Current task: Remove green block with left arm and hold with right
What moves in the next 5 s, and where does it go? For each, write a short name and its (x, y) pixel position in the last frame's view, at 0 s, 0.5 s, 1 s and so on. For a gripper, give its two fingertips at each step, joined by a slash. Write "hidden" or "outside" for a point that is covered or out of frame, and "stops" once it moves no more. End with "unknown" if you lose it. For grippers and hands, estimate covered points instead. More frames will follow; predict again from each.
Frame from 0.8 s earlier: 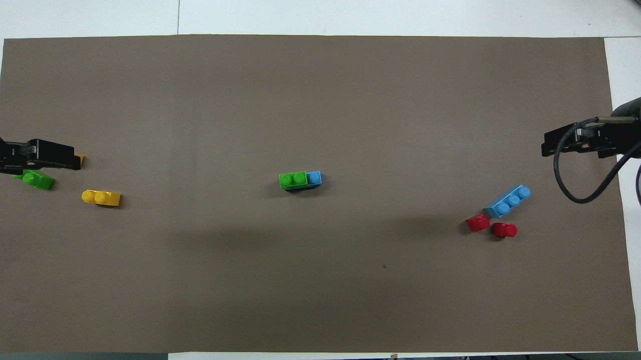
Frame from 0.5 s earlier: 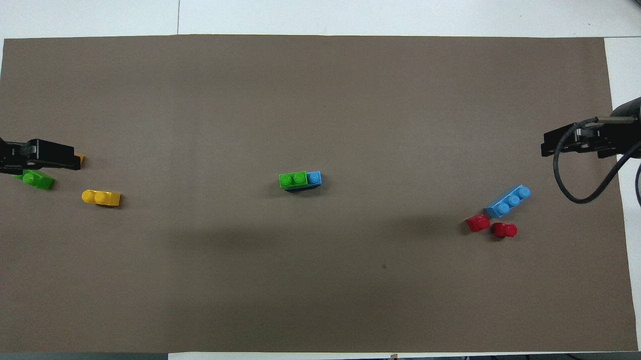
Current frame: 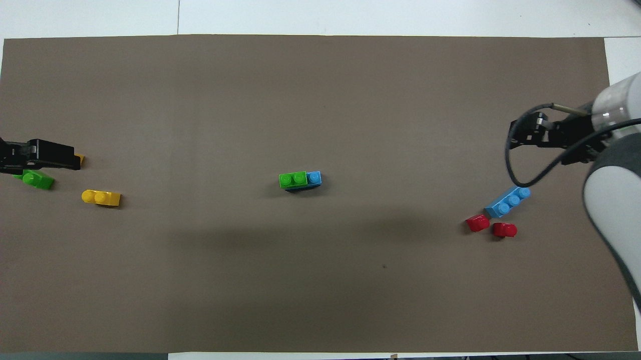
green block: (293, 180) (293, 180) (293, 180) (293, 180) (293, 180) (294, 180) (294, 178) (294, 178) (295, 174) (294, 170) (270, 168)
robot's left gripper: (73, 162)/(18, 167) (85, 159)/(32, 170) (165, 172)/(121, 198) (231, 185)/(208, 225) (260, 177)/(257, 218) (268, 154)/(275, 193) (272, 150)/(281, 186) (278, 152)/(288, 187) (281, 156)/(288, 182) (286, 164)/(289, 177) (266, 157)/(269, 172)
robot's right gripper: (562, 158)/(511, 143) (436, 174)/(411, 137) (371, 183)/(362, 147) (339, 188)/(334, 155) (322, 191)/(317, 159) (317, 189)/(313, 163) (315, 182)/(313, 169) (315, 182)/(313, 169) (316, 180)/(314, 167) stops

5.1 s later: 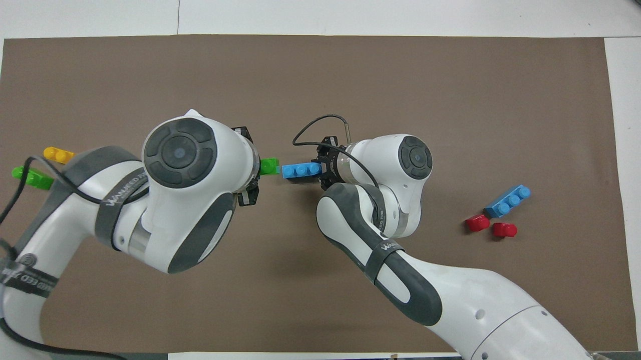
green block: (260, 167) (177, 162) (140, 154) (128, 145) (128, 139) stops
blue block: (301, 171) (382, 139) (448, 149) (471, 163) (480, 170) stops
robot's left gripper: (252, 159)/(255, 174) (172, 151)/(169, 168) (113, 138)/(106, 153) (110, 130)/(103, 143) (127, 128)/(120, 139) (130, 117)/(114, 142) (112, 99)/(88, 130) (73, 103)/(29, 123) (36, 141)/outside (48, 156)/outside (63, 161)/(6, 165)
robot's right gripper: (316, 174)/(315, 162) (395, 142)/(391, 128) (495, 155)/(491, 142) (494, 169)/(490, 157) (491, 173)/(487, 161) (495, 175)/(490, 157) (510, 168)/(496, 132) (547, 171)/(513, 138) (603, 166)/(551, 156) (615, 159)/(560, 158) (614, 157)/(559, 156)

